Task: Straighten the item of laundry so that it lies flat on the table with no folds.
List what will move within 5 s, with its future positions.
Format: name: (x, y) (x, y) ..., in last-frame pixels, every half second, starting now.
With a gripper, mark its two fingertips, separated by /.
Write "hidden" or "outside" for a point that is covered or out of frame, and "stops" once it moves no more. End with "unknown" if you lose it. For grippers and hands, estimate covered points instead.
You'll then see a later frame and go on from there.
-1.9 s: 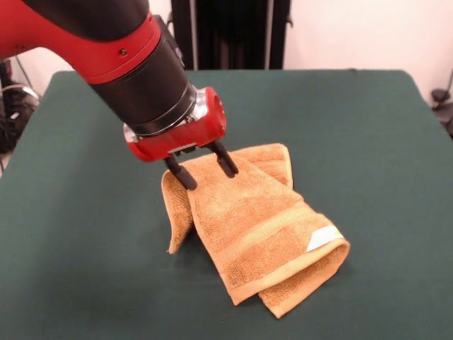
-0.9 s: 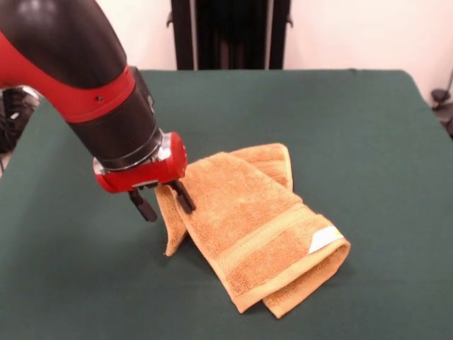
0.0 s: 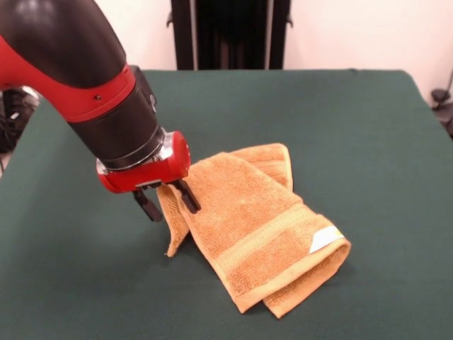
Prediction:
gripper: (191, 212)/(163, 218) (188, 208)/(159, 214) (187, 206)/(157, 212) (196, 209)/(167, 216) (209, 219)/(179, 226) (221, 225)/(190, 232) (230, 234)/(201, 240) (231, 238)/(204, 245) (230, 239)/(202, 245) (210, 241)/(182, 246) (195, 239)/(168, 245)

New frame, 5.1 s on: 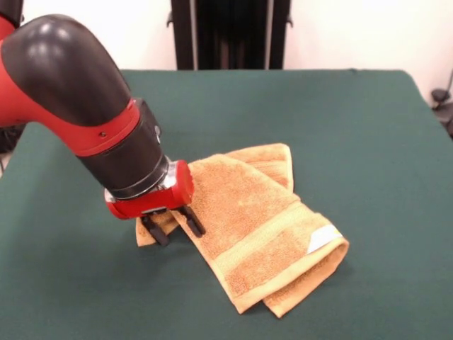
orange towel: (245, 227) (247, 227) (249, 226) (251, 226) (251, 226) (253, 226) (255, 226) (244, 227) (208, 234) (157, 250) (132, 260)
gripper: (196, 237)/(169, 242) (200, 222)/(176, 229) (217, 215)/(193, 222) (227, 213)/(202, 221) (226, 212)/(200, 220) (219, 216)/(219, 216) (225, 213)/(225, 213) (214, 214)/(214, 214) (129, 232)/(129, 232) (51, 246)/(51, 246) (13, 235)/(13, 235)

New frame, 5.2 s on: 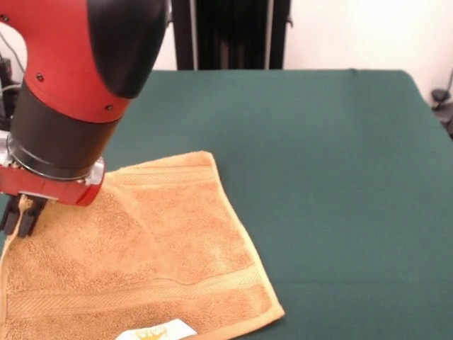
orange towel: (128, 262) (103, 263) (86, 262) stops
gripper: (15, 234)/(15, 234) outside outside outside outside outside outside outside outside outside outside

